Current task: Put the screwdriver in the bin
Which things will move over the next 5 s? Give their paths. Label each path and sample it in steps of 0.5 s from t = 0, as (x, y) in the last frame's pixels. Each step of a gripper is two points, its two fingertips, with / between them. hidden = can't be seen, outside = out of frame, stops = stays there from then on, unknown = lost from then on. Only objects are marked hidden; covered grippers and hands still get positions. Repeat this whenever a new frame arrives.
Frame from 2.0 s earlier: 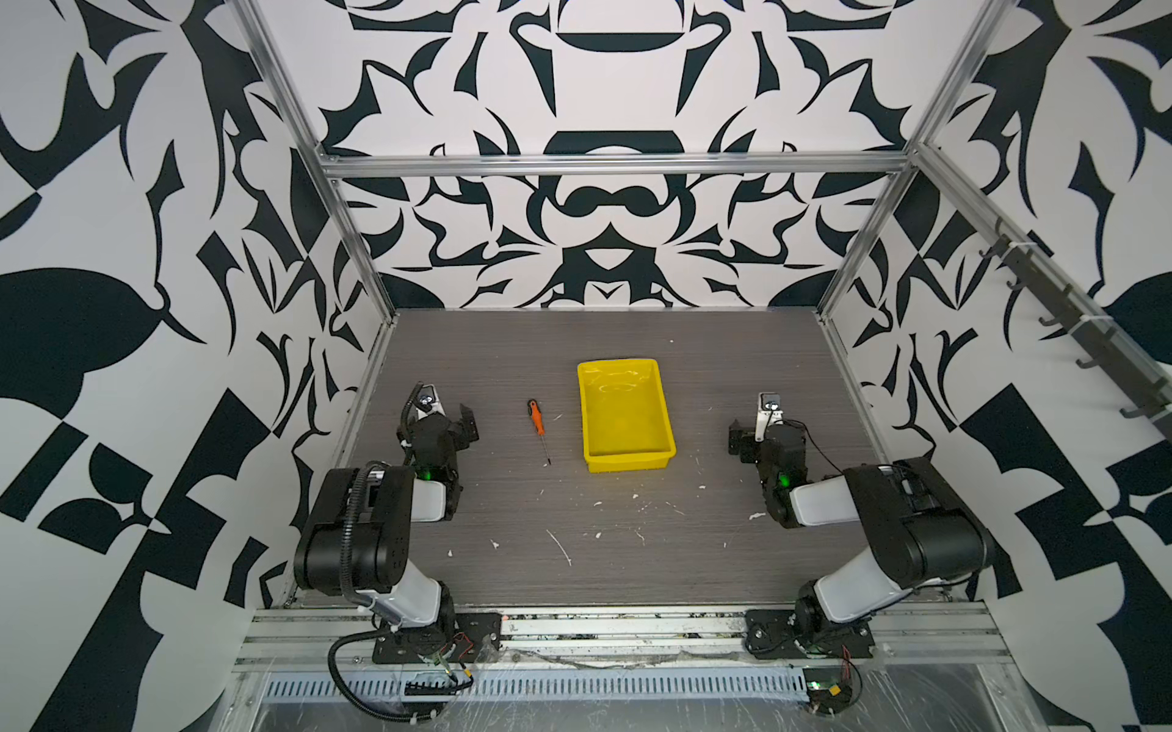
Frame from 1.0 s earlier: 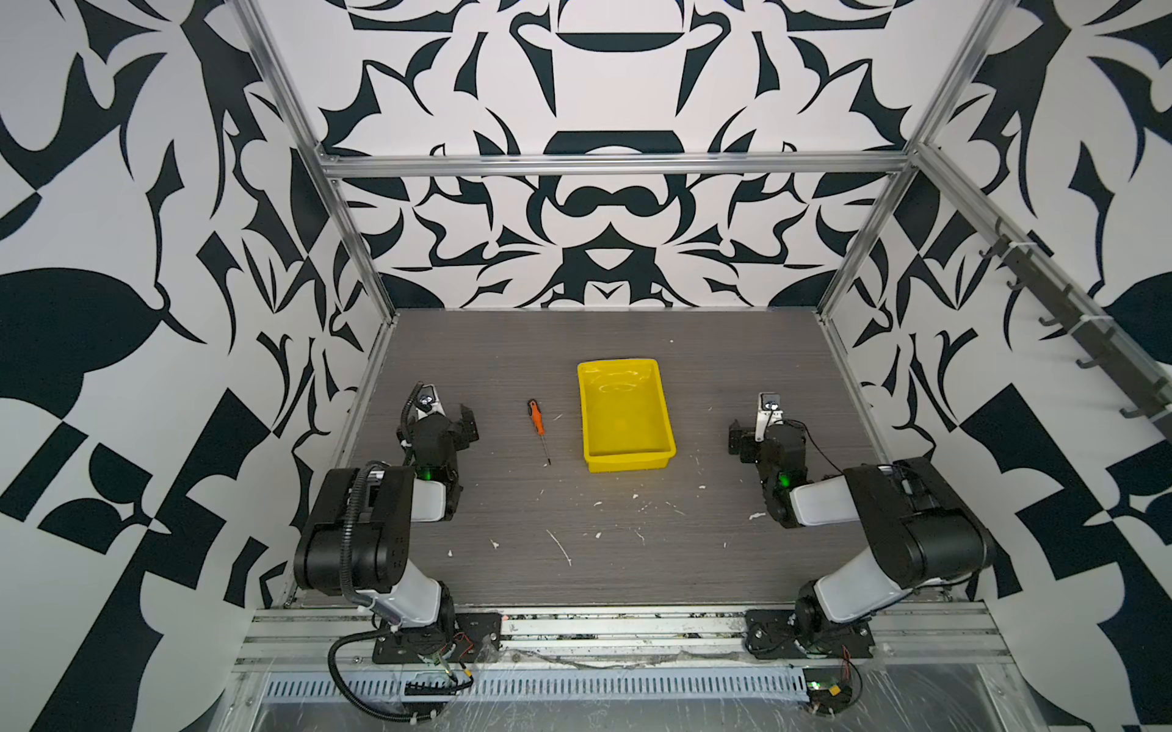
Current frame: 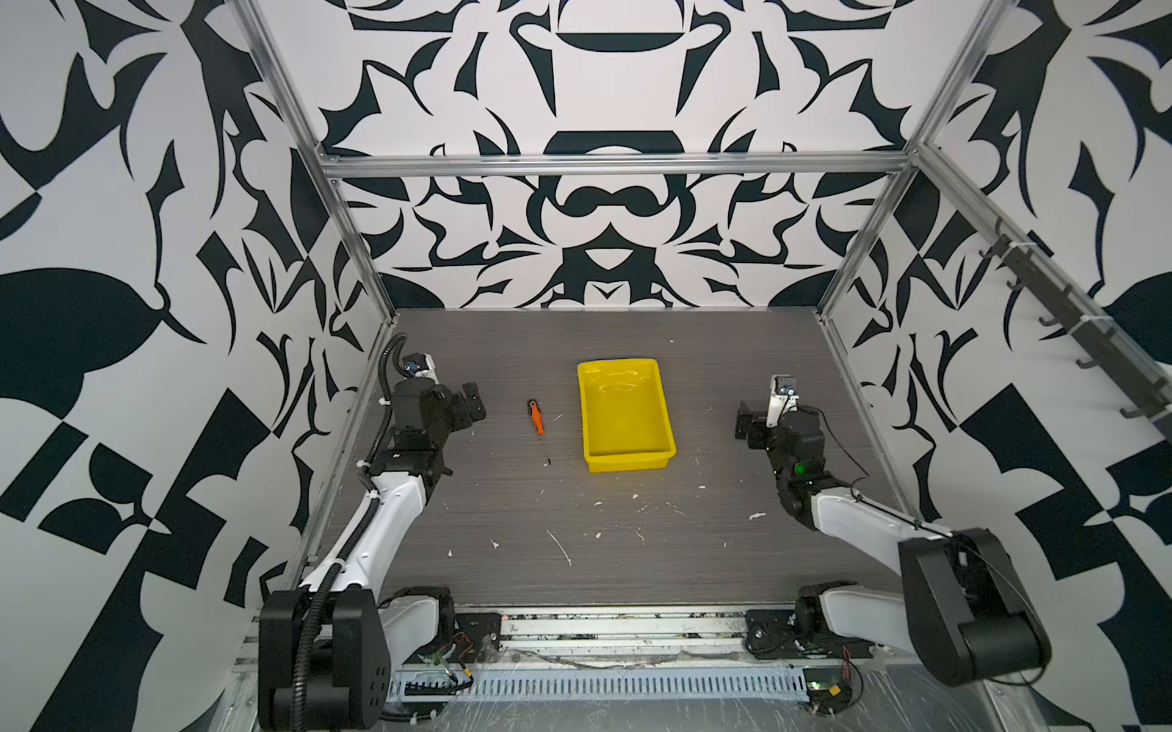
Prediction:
orange-handled screwdriver: (538, 425) (538, 425) (538, 425) (538, 425) (538, 425) (538, 424) (538, 423) (534, 425) (530, 403) (585, 386) (612, 390)
left gripper: (449, 403)/(478, 392) (451, 404)/(471, 382) (454, 419)/(476, 395) (498, 432)/(527, 399) (516, 430)/(548, 403) (518, 426)/(548, 403) (519, 422)/(548, 404) (520, 421)/(539, 411) (517, 398)/(534, 389) (574, 379)/(589, 372) (603, 383)/(618, 377)
right gripper: (742, 410)/(784, 415) (767, 401)/(800, 423) (756, 436)/(789, 456) (749, 426)/(782, 447) stops

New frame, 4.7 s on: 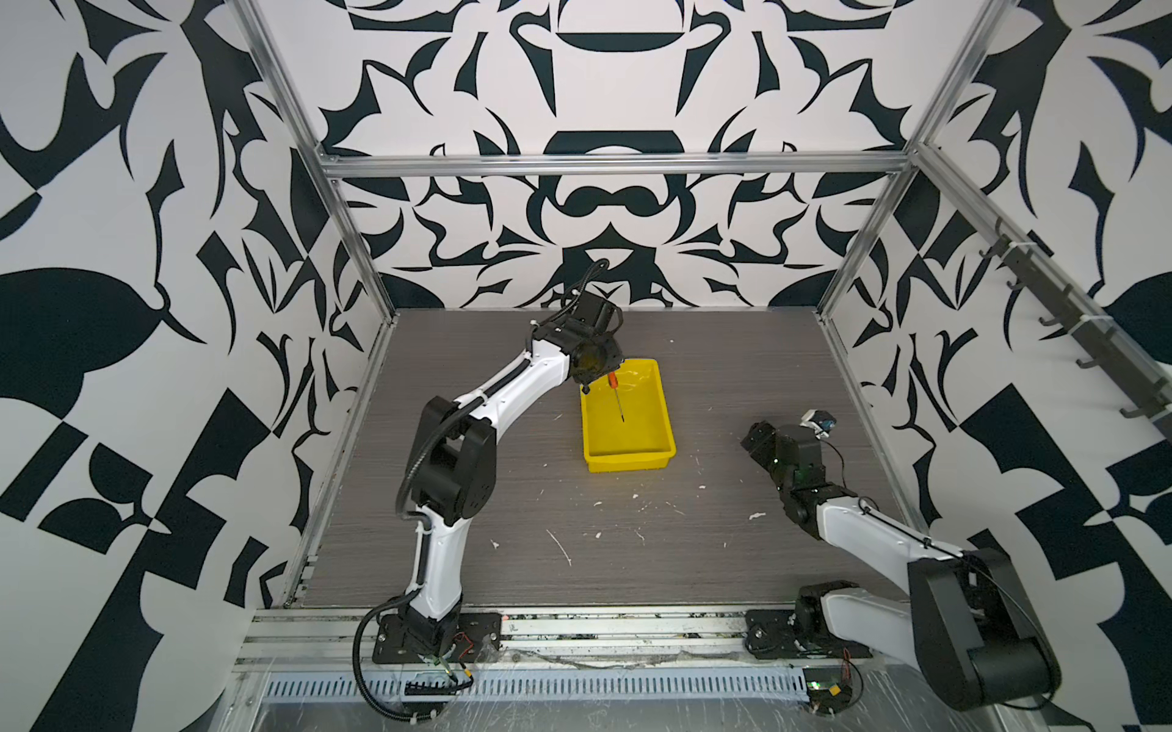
orange-handled screwdriver: (613, 381) (612, 397) (603, 412) stops
left gripper: (603, 373)/(617, 366) (603, 390)/(619, 384) (590, 399)/(621, 382) (571, 402)/(606, 382) (541, 438)/(562, 414) (507, 455)/(528, 437) (503, 448)/(530, 433) (489, 408)/(522, 395) (427, 425)/(483, 409) (420, 438)/(468, 424) (421, 432)/(466, 416)
right gripper: (751, 428)/(784, 448) (749, 428)/(782, 448) (745, 428)/(778, 448) (746, 424)/(779, 444) (747, 423)/(780, 443) (774, 404)/(805, 426) (755, 417)/(796, 422) (749, 421)/(793, 422) (758, 424)/(803, 429) (741, 430)/(783, 434) (736, 430)/(780, 432)

